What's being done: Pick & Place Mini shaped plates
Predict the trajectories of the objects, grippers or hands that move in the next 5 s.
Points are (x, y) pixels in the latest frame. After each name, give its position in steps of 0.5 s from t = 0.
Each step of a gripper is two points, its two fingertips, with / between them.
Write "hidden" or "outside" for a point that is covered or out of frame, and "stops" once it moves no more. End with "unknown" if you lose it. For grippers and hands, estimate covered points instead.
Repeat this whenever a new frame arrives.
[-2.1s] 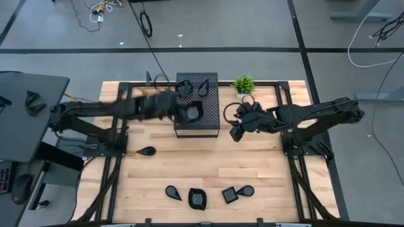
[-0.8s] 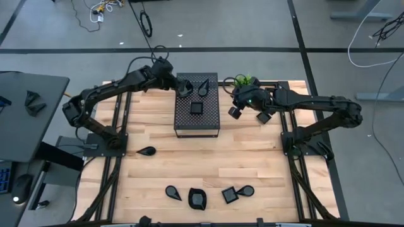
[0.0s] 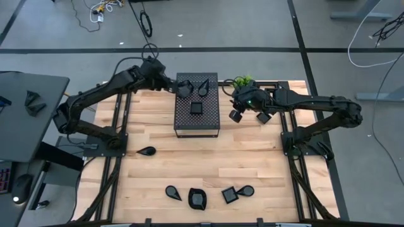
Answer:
black teardrop mini plate: (146, 151) (146, 151) (146, 151) (146, 151) hidden hidden (152, 153) (181, 119) (196, 102) (199, 103) (201, 102)
robot's left gripper: (172, 83)/(174, 84) (171, 102)/(172, 103) (153, 142)/(155, 143) (147, 166)/(154, 165) (144, 156)/(150, 154) (144, 149)/(148, 149) (152, 153)/(152, 153) (179, 119)/(179, 119) (193, 98)/(193, 98) (198, 100)/(199, 100) (200, 99)/(200, 99)
robot's right gripper: (230, 101)/(233, 96) (229, 104)/(231, 100) (230, 109)/(232, 105) (228, 104)/(230, 100) (228, 103)/(230, 99) (228, 103)/(230, 99) (232, 99)/(234, 95) (220, 106)/(221, 103) (206, 107)/(208, 100) (205, 104)/(207, 98) (202, 102)/(203, 99)

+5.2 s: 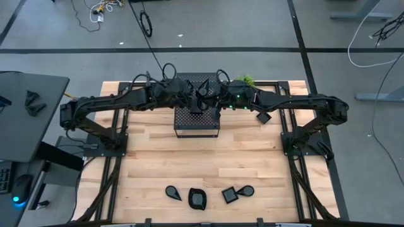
black teardrop mini plate: (201, 102) (200, 103) (200, 105) (201, 105) (203, 96) (205, 88) stops
robot's left gripper: (199, 99)/(200, 99) (197, 101)/(198, 101) (198, 101)/(198, 101) (198, 102)/(198, 102) (195, 98)/(198, 100) (176, 83)/(181, 88) (170, 79)/(175, 84) stops
robot's right gripper: (202, 101)/(203, 99) (201, 101)/(203, 97) (199, 103)/(200, 100) (199, 101)/(200, 99) (204, 94)/(204, 93) (207, 88)/(207, 88) (209, 84)/(209, 84) (206, 85)/(207, 85) (202, 85)/(206, 85) (206, 89)/(207, 89) (206, 93)/(211, 90)

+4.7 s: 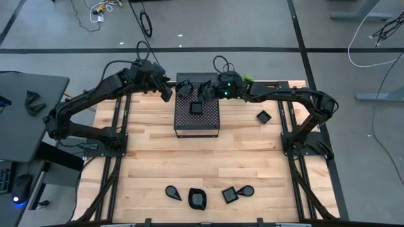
robot's right gripper: (205, 91)/(208, 90) (206, 94)/(209, 92) (208, 92)/(208, 92) (211, 94)/(214, 93) (211, 97)/(213, 95) (213, 95)/(213, 95) (210, 83)/(210, 83) (211, 85)/(211, 85) (206, 86)/(207, 87) (204, 82)/(208, 83) (206, 92)/(207, 92)

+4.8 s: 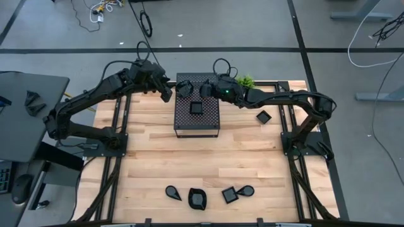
robot's right gripper: (203, 85)/(206, 85) (212, 99)/(213, 99) (207, 98)/(207, 98) (212, 97)/(212, 97) (211, 94)/(211, 94) (209, 91)/(209, 91) (217, 84)/(217, 84) (253, 110)/(253, 110) (257, 119)/(262, 117) (255, 119)/(259, 117) (258, 119)/(258, 118)

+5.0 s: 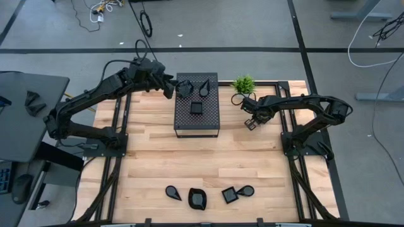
black square mini plate: (264, 117) (262, 117) hidden (210, 110) (202, 109) (196, 108) stops
robot's left gripper: (173, 77)/(178, 81) (173, 76)/(178, 81) (173, 76)/(178, 81) (174, 77)/(178, 82) (173, 82)/(177, 86) (167, 86)/(172, 90) (168, 88)/(172, 92) (168, 88)/(172, 92) (168, 88)/(172, 92) (160, 105)/(164, 110) (161, 121)/(164, 128)
robot's right gripper: (258, 119)/(258, 118) (257, 121)/(257, 121) (246, 122)/(246, 122) (213, 115)/(213, 115) (197, 113)/(197, 113) (196, 107)/(196, 107) (197, 109)/(197, 108) (194, 112)/(195, 108) (205, 110)/(206, 107) (219, 121)/(219, 120) (213, 176)/(213, 176)

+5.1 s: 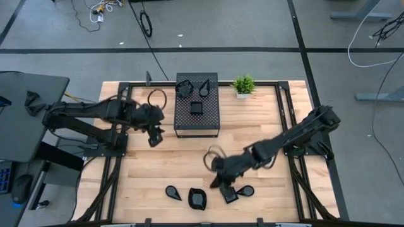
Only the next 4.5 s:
black leaf-shaped mini plate: (197, 199) (197, 199) (197, 199) (197, 199) (197, 200) (191, 164) (183, 118) (184, 83) (183, 85) (183, 88)
robot's left gripper: (161, 124)/(164, 131) (160, 136)/(162, 143) (159, 138)/(161, 145) (159, 137)/(161, 144) (159, 136)/(162, 144) (159, 136)/(161, 143) (153, 123)/(156, 130) (148, 111)/(153, 117) (147, 105)/(152, 110) (146, 102)/(151, 108)
robot's right gripper: (211, 187)/(211, 186) (202, 202)/(201, 195) (198, 193)/(198, 185) (198, 191)/(198, 186) (197, 192)/(197, 190) (199, 185)/(199, 185) (193, 120)/(193, 120) (195, 74)/(195, 74) (191, 83)/(191, 83) (190, 86)/(191, 85)

